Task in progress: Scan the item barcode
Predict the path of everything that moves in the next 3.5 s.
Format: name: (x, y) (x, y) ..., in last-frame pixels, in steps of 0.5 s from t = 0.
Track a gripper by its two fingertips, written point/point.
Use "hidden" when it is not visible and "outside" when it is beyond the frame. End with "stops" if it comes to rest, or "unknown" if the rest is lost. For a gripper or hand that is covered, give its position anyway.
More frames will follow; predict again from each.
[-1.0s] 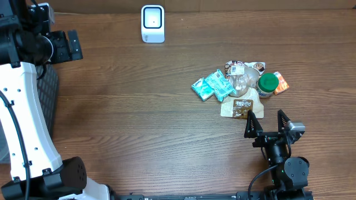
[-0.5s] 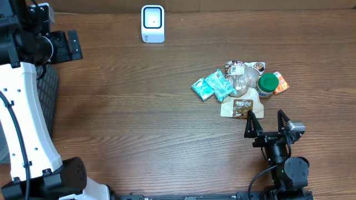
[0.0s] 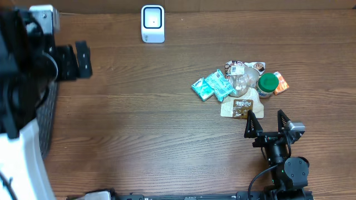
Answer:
robot's left gripper: (48, 56)/(89, 53) (65, 65)/(104, 65) (84, 100)/(117, 100) (90, 113)/(122, 114) (92, 117)/(123, 118) stops

